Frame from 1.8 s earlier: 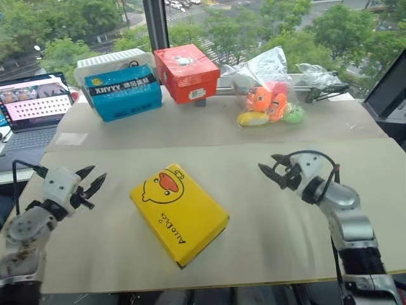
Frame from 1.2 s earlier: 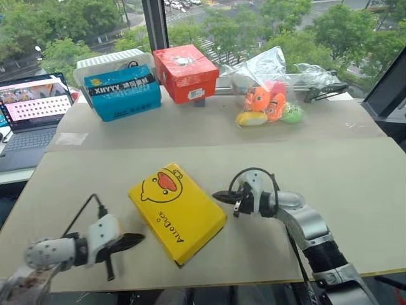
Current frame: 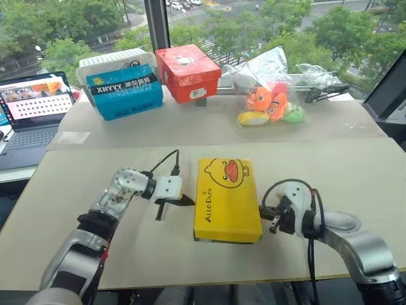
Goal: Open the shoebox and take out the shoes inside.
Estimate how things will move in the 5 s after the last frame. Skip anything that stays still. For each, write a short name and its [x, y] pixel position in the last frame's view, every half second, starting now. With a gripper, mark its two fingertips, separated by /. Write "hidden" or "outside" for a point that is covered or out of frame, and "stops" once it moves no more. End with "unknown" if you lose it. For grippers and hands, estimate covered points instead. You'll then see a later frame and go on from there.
yellow duck shoebox: [227, 201] [222, 199] [216, 198] [205, 191] [173, 192] [165, 194] [165, 194] [165, 194] [162, 194] [160, 193] [136, 203]
green shoe with white sole: hidden hidden hidden [211, 197] [211, 197] [208, 196] [207, 196] [207, 196] [206, 196] [205, 196] [179, 196]
green shoe with white sole: hidden hidden hidden [192, 197] [192, 197] [187, 197] [186, 197] [186, 197] [184, 197] [182, 196] [151, 200]
left gripper: [195, 203]/[195, 205] [169, 177]/[171, 191] [143, 153]/[147, 184] [118, 142]/[127, 179] [101, 134]/[113, 175] [121, 142]/[129, 181] [131, 151]/[138, 187] [135, 157]/[142, 192] [131, 162]/[140, 199] [130, 161]/[139, 198] [133, 159]/[141, 196]
right gripper: [256, 210]/[256, 208] [252, 205]/[253, 203] [243, 202]/[243, 200] [218, 176]/[218, 172] [171, 191]/[172, 188] [188, 194]/[185, 174] [202, 189]/[192, 160] [213, 202]/[192, 174] [211, 219]/[190, 202] [210, 219]/[200, 212] [178, 221]/[170, 211]

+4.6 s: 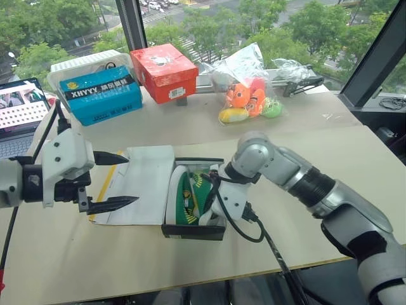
yellow duck shoebox: [159, 193] [130, 205] [128, 200] [128, 198] [142, 196] [146, 196] [141, 196] [137, 197] [137, 197] [137, 198] [138, 201]
green shoe with white sole: [204, 196] [173, 196] [167, 194] [163, 198] [162, 158] [211, 106] [278, 128] [270, 149] [271, 150] [270, 150] [267, 151]
green shoe with white sole: [181, 196] [143, 201] [141, 199] [142, 204] [149, 198] [150, 196] [147, 197] [144, 199] [144, 199] [145, 201] [148, 206]
left gripper: [129, 161]/[140, 198] [134, 159]/[141, 196] [133, 158]/[140, 195] [131, 157]/[138, 195] [130, 159]/[138, 197] [136, 159]/[140, 196] [141, 157]/[144, 193] [136, 154]/[140, 189] [111, 161]/[119, 193] [86, 175]/[99, 205] [86, 177]/[100, 209]
right gripper: [210, 219]/[202, 213] [170, 222]/[162, 210] [163, 209]/[161, 198] [160, 206]/[164, 194] [156, 151]/[163, 137] [211, 93]/[222, 80] [263, 137]/[266, 129] [237, 160]/[240, 140] [190, 166]/[185, 132] [155, 186]/[137, 157] [159, 201]/[137, 178]

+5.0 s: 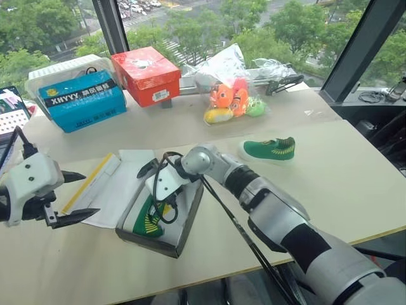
yellow duck shoebox: [138, 201] [138, 201] [136, 200] [134, 200] [134, 202] [129, 207] [116, 210] [115, 200] [121, 201] [123, 201] [124, 200]
green shoe with white sole: [267, 151] [267, 151] [267, 151] [267, 151] [267, 151] [267, 151] [267, 151] [268, 151] [274, 153] stops
green shoe with white sole: [148, 206] [148, 206] [147, 205] [144, 206] [148, 213] [143, 218] [141, 180] [178, 146] [229, 159] [249, 181] [259, 181]
left gripper: [86, 177]/[100, 209] [84, 176]/[99, 209] [82, 173]/[97, 207] [82, 173]/[96, 206] [82, 172]/[96, 206] [86, 174]/[99, 207] [90, 168]/[102, 201] [100, 169]/[110, 201] [122, 165]/[128, 196] [113, 155]/[123, 180] [90, 140]/[110, 154]
right gripper: [159, 201]/[137, 178] [164, 201]/[145, 175] [159, 189]/[143, 161] [158, 187]/[146, 159] [164, 197]/[154, 177] [164, 198]/[156, 186] [157, 168]/[156, 151] [191, 144]/[193, 131] [243, 169]/[246, 162] [263, 174]/[271, 168] [269, 148]/[286, 140]

